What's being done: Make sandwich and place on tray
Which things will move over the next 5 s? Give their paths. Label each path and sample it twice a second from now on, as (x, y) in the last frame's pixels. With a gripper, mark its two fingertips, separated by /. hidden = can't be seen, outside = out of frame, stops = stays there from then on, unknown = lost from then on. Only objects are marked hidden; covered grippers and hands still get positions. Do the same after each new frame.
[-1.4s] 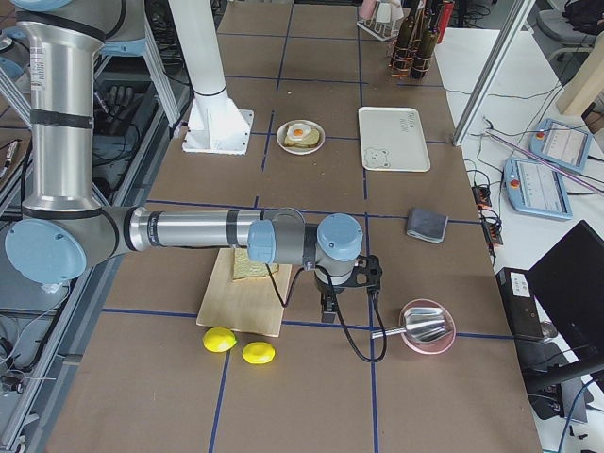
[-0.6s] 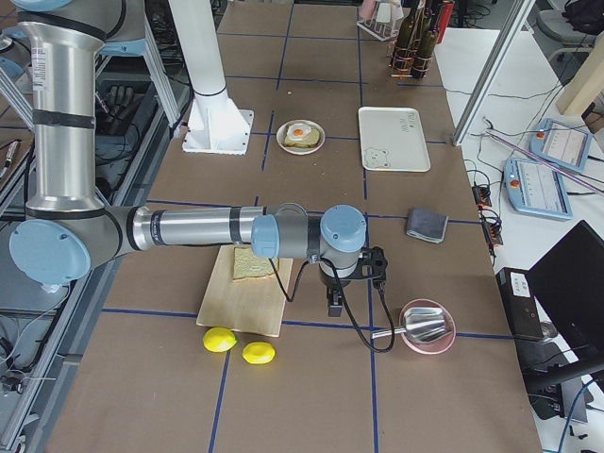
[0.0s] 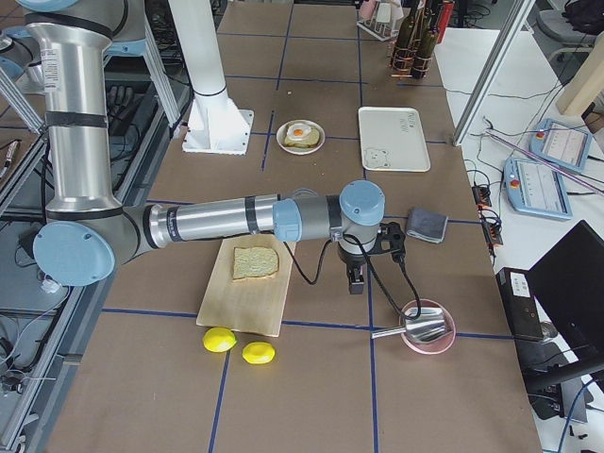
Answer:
plain bread slice: (255, 262) (255, 262) (255, 262) (255, 262) (255, 262) (255, 262) (255, 262) (255, 262) (254, 263) (255, 262) (260, 251)
robot's left gripper: (364, 2)/(356, 9) (365, 19)/(356, 26) (359, 35)/(354, 41) (349, 54)/(347, 59) (346, 61)/(344, 66) stops
robot's right gripper: (348, 256)/(352, 288) (336, 253)/(337, 285) (314, 264)/(311, 294) (287, 266)/(283, 295) (273, 259)/(269, 286) (263, 259)/(259, 284) (254, 264)/(251, 286) (252, 270)/(251, 282) (252, 271)/(250, 283) (252, 273)/(250, 282) (253, 273)/(252, 277)

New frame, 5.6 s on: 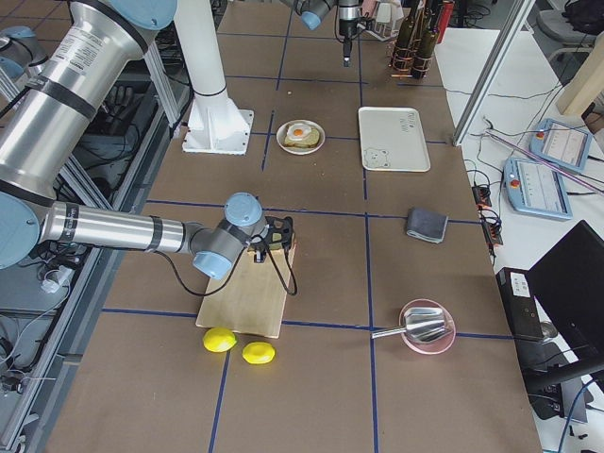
plain bread slice: (265, 239) (294, 193) (322, 146) (322, 131) (310, 128) (306, 128) stops
robot's left gripper: (346, 61)/(345, 67) (346, 63)/(345, 68) (346, 63)/(345, 69) (346, 63)/(344, 69) (345, 63)/(344, 69) (345, 63)/(344, 69) (345, 66)/(344, 71) (336, 77)/(336, 83) (319, 96)/(319, 101) (304, 111)/(304, 115) (300, 116)/(300, 120)
robot's right gripper: (267, 247)/(267, 250) (298, 203)/(298, 205) (320, 149)/(320, 151) (312, 129)/(312, 130) (304, 130)/(303, 131) (298, 134)/(298, 135) (301, 130)/(300, 139) (322, 129)/(318, 148) (333, 141)/(331, 161) (335, 160)/(336, 181) (337, 169)/(338, 190)

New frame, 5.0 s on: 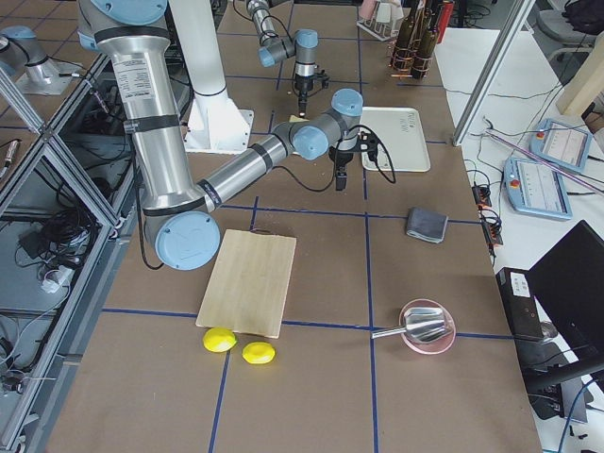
plain bread slice: (305, 128) (305, 128) (305, 128) (305, 128) (308, 126) (324, 123) (358, 118) (377, 120) (390, 124) (395, 127) (395, 128)
white plate with egg toast: (300, 137) (300, 137) (300, 137) (301, 136) (303, 134) (319, 130) (352, 126) (372, 128) (386, 132) (391, 134) (392, 136)
robot's left gripper: (300, 116)/(300, 120) (300, 118)/(300, 122) (300, 120)/(300, 124) (300, 122)/(300, 124) (300, 122)/(300, 122) (310, 115)/(310, 115) (340, 110)/(340, 110) (359, 115)/(360, 115) (369, 121)/(369, 121) (372, 123)/(374, 123) (364, 112)/(373, 114)
robot's right gripper: (337, 169)/(338, 190) (337, 175)/(339, 197) (338, 175)/(339, 197) (338, 175)/(340, 198) (340, 181)/(343, 204) (338, 207)/(343, 231) (325, 245)/(331, 272) (319, 267)/(323, 297) stops

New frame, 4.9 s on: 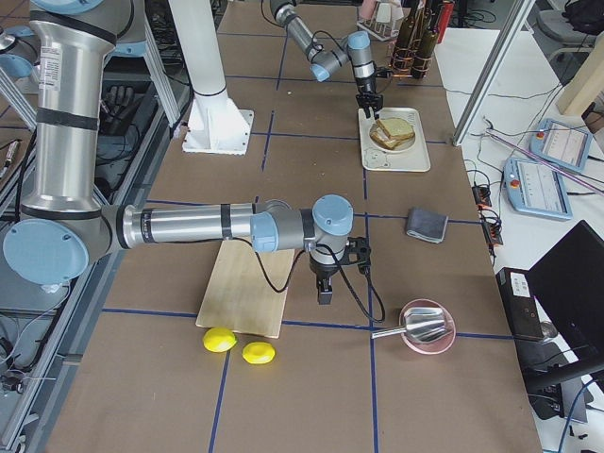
robot's left gripper: (367, 117)/(375, 119) (357, 97)/(366, 99) (352, 70)/(356, 76) (355, 40)/(354, 49) (360, 10)/(356, 20) (358, 1)/(355, 11) outside outside stops
robot's right gripper: (319, 269)/(322, 299) (319, 270)/(321, 300) (320, 271)/(322, 301) (325, 267)/(326, 299) (327, 261)/(329, 293) (326, 261)/(328, 293) (324, 264)/(326, 296) (323, 266)/(324, 298) (324, 267)/(324, 299) (326, 269)/(325, 302) (318, 277)/(314, 311)

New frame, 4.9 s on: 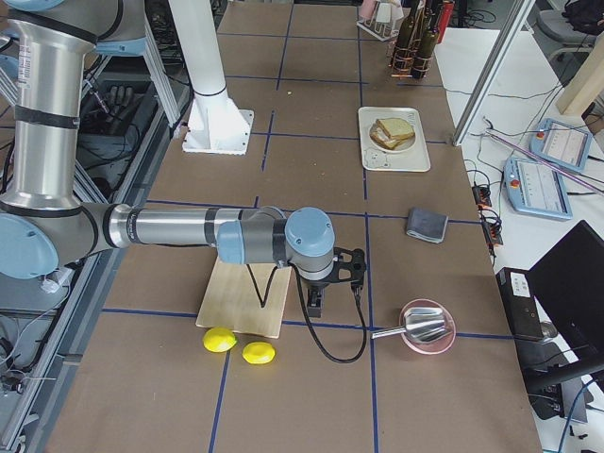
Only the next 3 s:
robot's right gripper: (320, 274)/(317, 308) (316, 280)/(313, 314) stops

